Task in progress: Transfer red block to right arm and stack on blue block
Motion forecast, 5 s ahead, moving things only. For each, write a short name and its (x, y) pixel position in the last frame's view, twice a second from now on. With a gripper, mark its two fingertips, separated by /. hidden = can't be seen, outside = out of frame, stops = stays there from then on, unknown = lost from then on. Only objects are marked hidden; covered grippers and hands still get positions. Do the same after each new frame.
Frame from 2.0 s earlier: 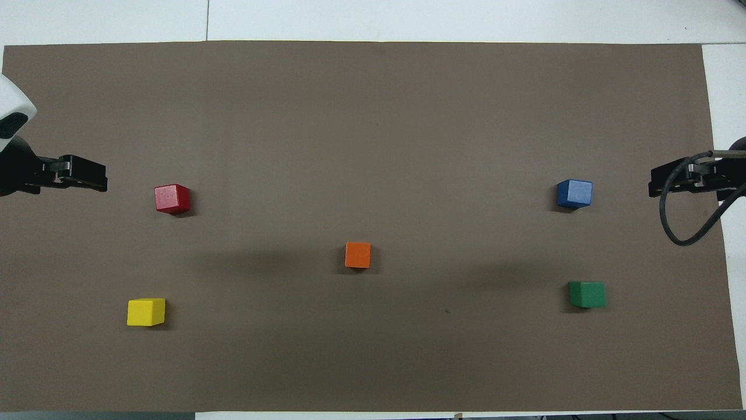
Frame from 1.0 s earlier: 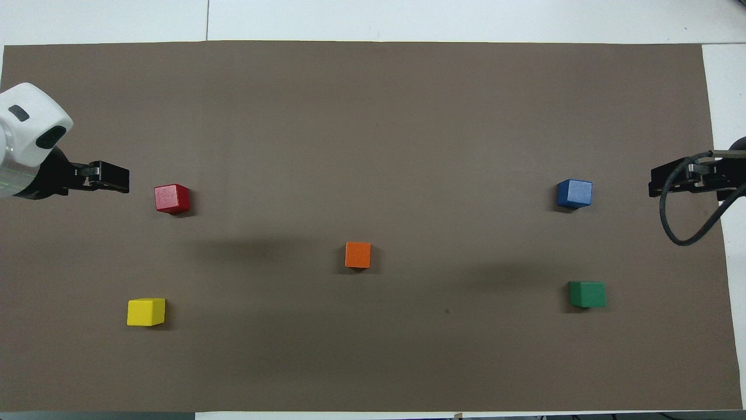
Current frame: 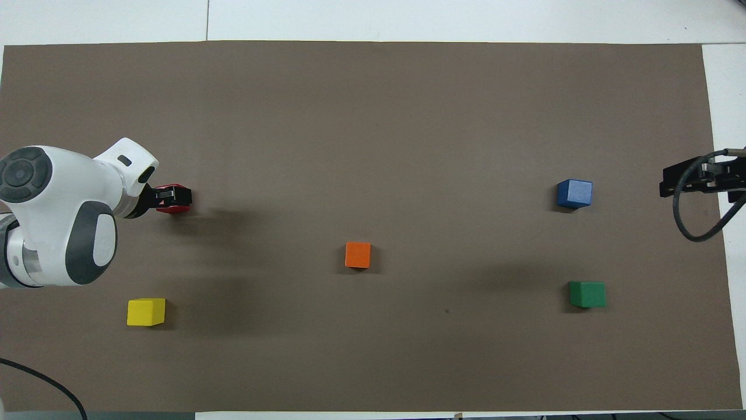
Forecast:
red block: (173, 199) (175, 200) (175, 201) (211, 208) (332, 210) (388, 201) (391, 225) (401, 224) (400, 218) (414, 214) (439, 229)
robot's left gripper: (183, 197)/(140, 203) (183, 197)/(159, 201) (184, 191)/(163, 207) (241, 195)/(227, 225) (356, 191)/(351, 228) (400, 181)/(406, 215) (399, 205)/(407, 238) (411, 205)/(418, 240) (409, 197)/(417, 230) (431, 193)/(436, 226) (450, 204)/(454, 238)
robot's right gripper: (722, 195)/(660, 191) (644, 199)/(619, 196) (547, 207)/(555, 198) (507, 193)/(540, 179) (464, 202)/(492, 193) (443, 208)/(462, 200) (435, 207)/(453, 199) (423, 207)/(445, 203) (425, 208)/(450, 206) stops

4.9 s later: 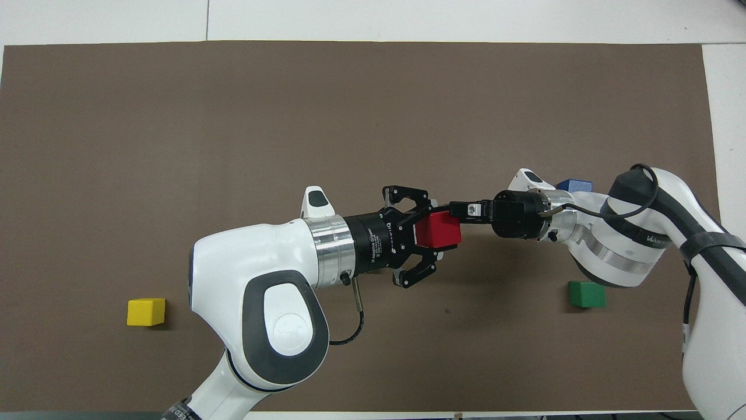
red block: (438, 230) (445, 224) (446, 223) (445, 218) (443, 217) (432, 219) (427, 218) (425, 210) (466, 207) (549, 199) (612, 188)
robot's left gripper: (449, 204)/(453, 237) (454, 198)/(459, 231) (456, 196)/(461, 229) (454, 191)/(460, 229) (450, 185)/(460, 241) (437, 174)/(449, 231) (387, 170)/(401, 228) (269, 144)/(293, 200) (163, 119)/(195, 171) (149, 135)/(154, 187) (115, 147)/(82, 188)
robot's right gripper: (425, 210)/(451, 208) (428, 204)/(444, 203) (430, 203)/(445, 201) (427, 199)/(440, 197) (424, 198)/(436, 196) (416, 201)/(426, 199) (415, 199)/(425, 197) (412, 196)/(420, 193) (449, 193)/(445, 187) (547, 184)/(530, 181) (632, 167)/(603, 171)

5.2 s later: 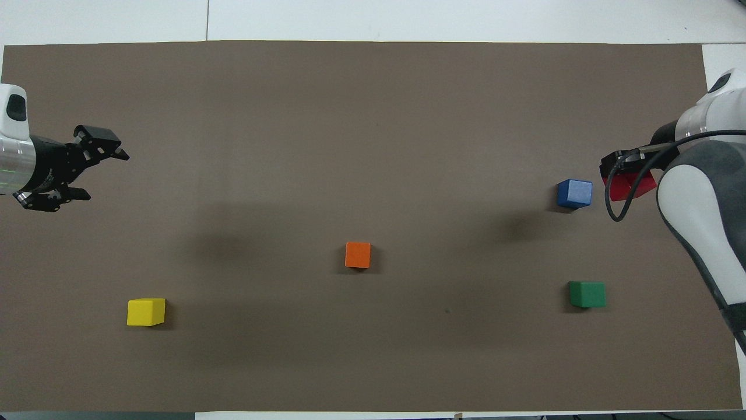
red block: (631, 183) (616, 167) (593, 178) (590, 183) (589, 189) (591, 191) (591, 191) (590, 191) (589, 191) (585, 192) (582, 192)
robot's left gripper: (107, 168)/(58, 195) (101, 206)/(39, 204) (103, 209)/(40, 207) (105, 206)/(39, 206) (114, 201)/(50, 201) (101, 182)/(35, 183) stops
robot's right gripper: (646, 161)/(615, 165) (629, 147)/(599, 150) (599, 163)/(571, 162) (603, 172)/(576, 169) (601, 176)/(574, 173) (602, 178)/(576, 174) (604, 178)/(578, 174) (602, 178)/(576, 174) (601, 178)/(575, 174) stops

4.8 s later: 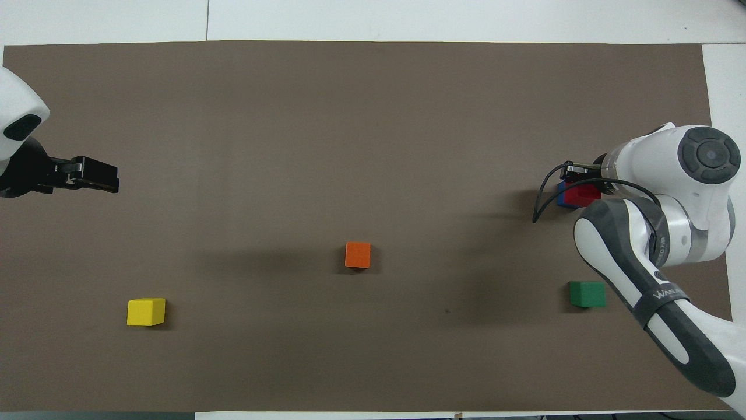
robot's right gripper: (596, 180)/(569, 175) (598, 181)/(573, 175) (602, 181)/(576, 175) (601, 179)/(576, 173) (601, 177)/(575, 171) (602, 179)/(574, 173) (612, 181)/(568, 173) (625, 172)/(578, 172) (660, 171)/(606, 176) (679, 213)/(621, 215) (701, 186)/(639, 188)

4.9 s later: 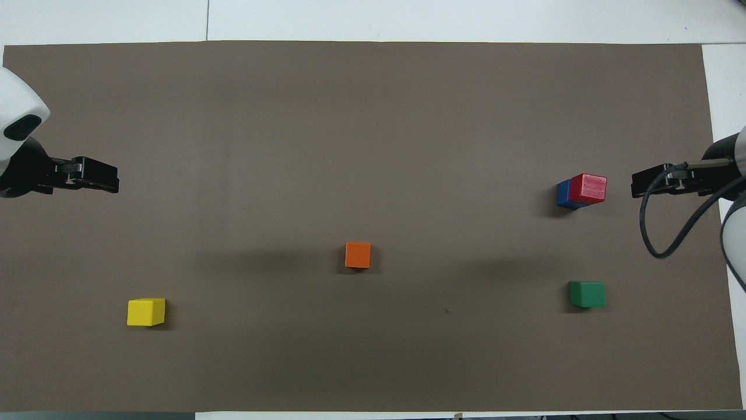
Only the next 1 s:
robot's right gripper: (699, 189)/(638, 191) (717, 178)/(652, 179) (720, 177)/(657, 177)

